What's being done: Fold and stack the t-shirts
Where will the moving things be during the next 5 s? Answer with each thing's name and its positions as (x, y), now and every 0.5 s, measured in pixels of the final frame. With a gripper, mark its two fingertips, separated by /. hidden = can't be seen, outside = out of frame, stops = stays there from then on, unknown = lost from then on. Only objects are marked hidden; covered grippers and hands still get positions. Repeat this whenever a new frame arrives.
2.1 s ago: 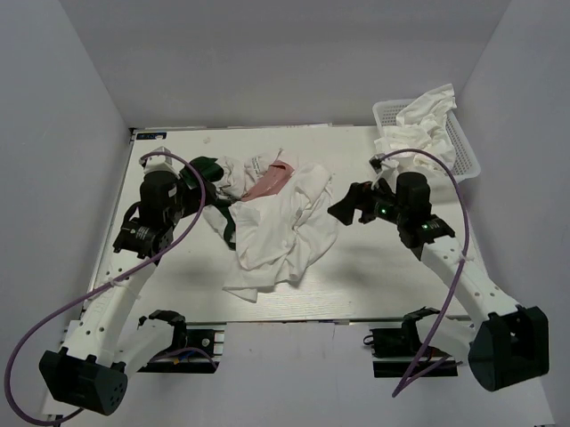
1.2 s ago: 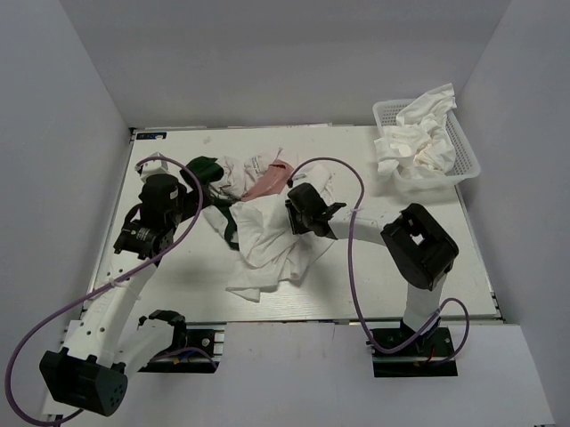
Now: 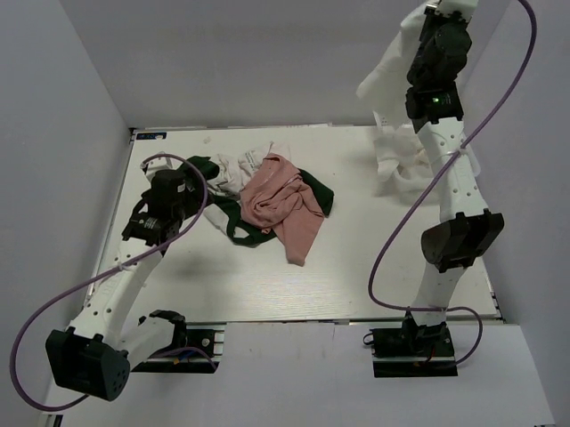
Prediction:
plain white t-shirt: (405, 80) (429, 135) (429, 140) stops
pink t-shirt: (282, 204) (282, 204) (282, 204) (282, 204) (282, 205) (335, 129) (427, 97) (428, 126) stops
white t-shirt with green sleeves: (254, 191) (254, 191) (254, 191) (254, 191) (254, 191) (254, 191) (254, 191) (254, 191) (254, 191) (256, 206) (269, 203)
robot's left gripper: (179, 207)/(206, 192) (185, 210)/(212, 197) (184, 218)/(210, 201) (183, 234)/(208, 216) (184, 235)/(209, 216) (189, 232)/(214, 214) (193, 223)/(217, 206) (191, 202)/(216, 186) (200, 201)/(210, 194) (201, 231)/(201, 231) (193, 190)/(193, 190)
robot's right gripper: (452, 5)/(452, 5) (438, 121)/(450, 124) (325, 141)/(352, 132) (263, 221)/(281, 205) (274, 185)/(276, 183) (371, 44)/(375, 44) (461, 32)/(464, 33) (405, 115)/(433, 118) (333, 154)/(358, 151) (322, 195)/(326, 194) (343, 166)/(343, 166)

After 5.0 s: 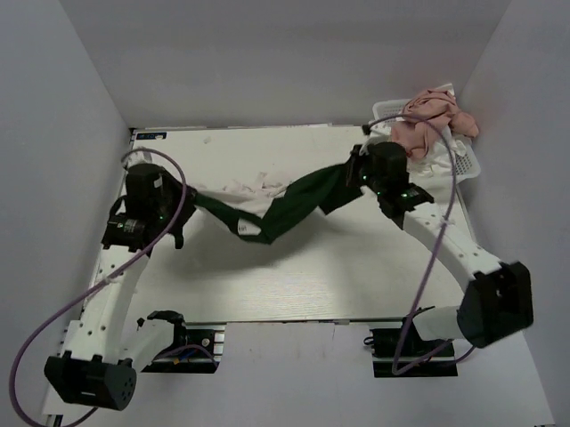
white t-shirt with green sleeves: (269, 203) (263, 160) (278, 136) (223, 190) (174, 217) (190, 224) (185, 221) (211, 218) (263, 237) (265, 248) (265, 252)
robot's left gripper: (193, 190)/(193, 190) (147, 116)/(147, 116) (124, 96)/(124, 96) (99, 119)/(99, 119) (235, 158)/(253, 146) (218, 187)/(243, 176) (204, 223)/(228, 210) (248, 204)/(269, 197) (281, 252)/(308, 257) (222, 300)/(251, 294) (243, 310)/(243, 310)
robot's right gripper: (343, 166)/(343, 166) (413, 80)/(413, 80) (482, 50)/(482, 50) (547, 62)/(547, 62) (364, 151)/(367, 151) (310, 175)/(334, 169) (321, 202)/(346, 196) (337, 195)/(364, 194) (354, 196)/(381, 200) (340, 212)/(366, 213) (305, 221)/(329, 213)

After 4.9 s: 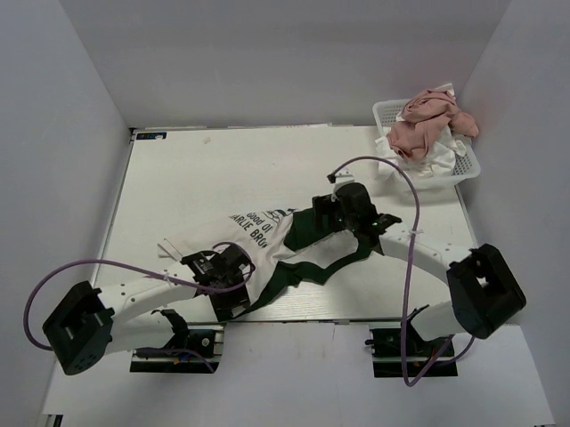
white t-shirt with green sleeves: (265, 252) (265, 253) (272, 247) (292, 221) (326, 205) (340, 216) (300, 232) (278, 206) stops
robot's left gripper: (234, 312)/(249, 307) (243, 297)/(243, 297) (238, 276)/(238, 276) (212, 187)/(212, 187) (147, 151)/(147, 151) (160, 140)/(160, 140) (210, 162)/(210, 162) (189, 145)/(210, 131) (180, 206)/(202, 189) (177, 264)/(196, 243) (190, 243)/(190, 243)
robot's right gripper: (313, 220)/(337, 213) (291, 230)/(310, 220) (323, 215)/(323, 215) (387, 148)/(387, 148) outside outside (359, 86)/(359, 86) (327, 102)/(352, 99) (337, 163)/(364, 162) (335, 268)/(361, 264) (351, 276)/(355, 276)

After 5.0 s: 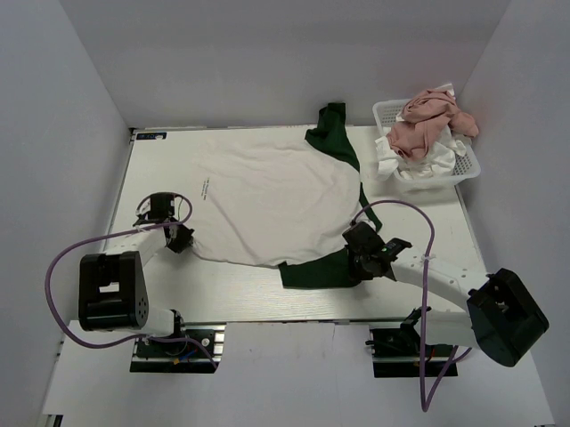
white t-shirt with green sleeves: (275, 203) (271, 196) (268, 182) (268, 181) (268, 181) (268, 181) (268, 183) (265, 190) (264, 193) (270, 206) (277, 215)
robot's left gripper: (190, 242)/(190, 242) (184, 232)/(184, 232) (188, 228)/(188, 228) (190, 225)/(190, 225) (190, 224)/(190, 224) (190, 224)/(190, 224) (189, 227)/(189, 227) (175, 262)/(193, 239) (173, 265)/(192, 242) (175, 260)/(193, 237) (175, 246)/(193, 223)
robot's right gripper: (352, 276)/(353, 276) (342, 227)/(342, 227) (306, 167)/(325, 168) (314, 192)/(331, 192) (314, 195)/(321, 195) (325, 194)/(325, 194) (358, 215)/(358, 215) (363, 251)/(389, 255) (334, 230)/(352, 229) (369, 251)/(369, 251) (380, 282)/(403, 295)

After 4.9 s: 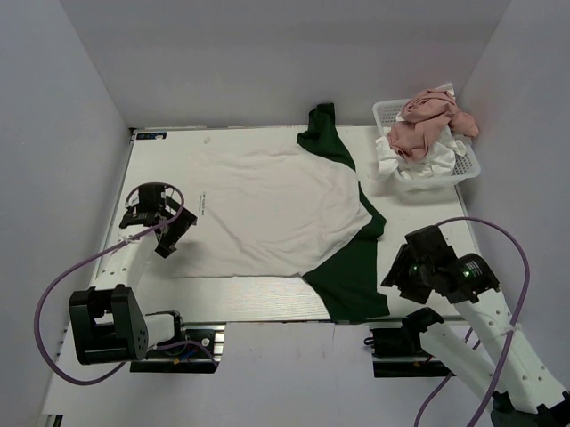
white t-shirt with green sleeves: (277, 215) (277, 215) (277, 215) (274, 215) (274, 215) (274, 215) (277, 219) (277, 218) (275, 213) (276, 204) (276, 203)
robot's left gripper: (175, 247)/(193, 224) (179, 205)/(198, 186) (186, 173)/(205, 158) (164, 178)/(182, 163) (164, 179)/(182, 163) (188, 174)/(207, 159) (189, 174)/(207, 159) (189, 171)/(208, 158) (190, 161)/(211, 151) (196, 151)/(215, 140) (170, 207)/(192, 189)
robot's right gripper: (383, 283)/(400, 293) (346, 232)/(374, 237) (323, 179)/(347, 182) (296, 184)/(318, 183) (323, 166)/(346, 171) (326, 193)/(347, 200) (366, 208)/(387, 222) (329, 166)/(352, 171) (320, 151)/(342, 156) (333, 130)/(352, 138) (303, 155)/(329, 148)

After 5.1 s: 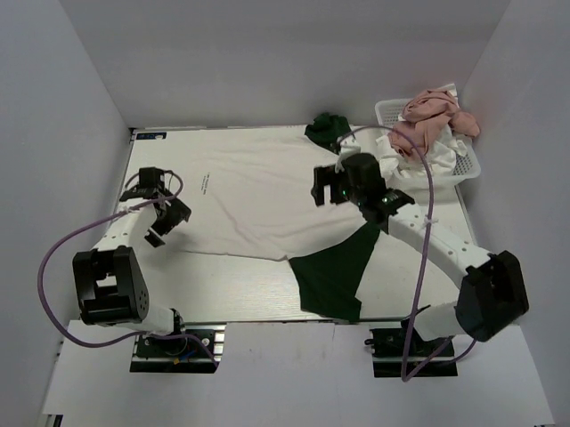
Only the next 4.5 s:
white t-shirt with green sleeves: (276, 203) (276, 203) (276, 203) (276, 204) (276, 201) (275, 186) (277, 179) (279, 176) (278, 185) (282, 222)
robot's left gripper: (164, 241)/(185, 221) (170, 248)/(178, 236) (176, 242)/(176, 242) (176, 244)/(176, 244) (176, 245)/(176, 245) (176, 211)/(176, 211) (179, 185)/(189, 171) (177, 186)/(193, 167) (193, 190)/(209, 172) (196, 247)/(215, 228)
robot's right gripper: (311, 191)/(337, 184) (312, 269)/(337, 259) (322, 320)/(342, 306) (323, 305)/(324, 305) (334, 274)/(334, 274) (336, 202)/(336, 202) (327, 154)/(336, 151) (323, 183)/(347, 177) (313, 207)/(335, 204) (338, 260)/(363, 262)

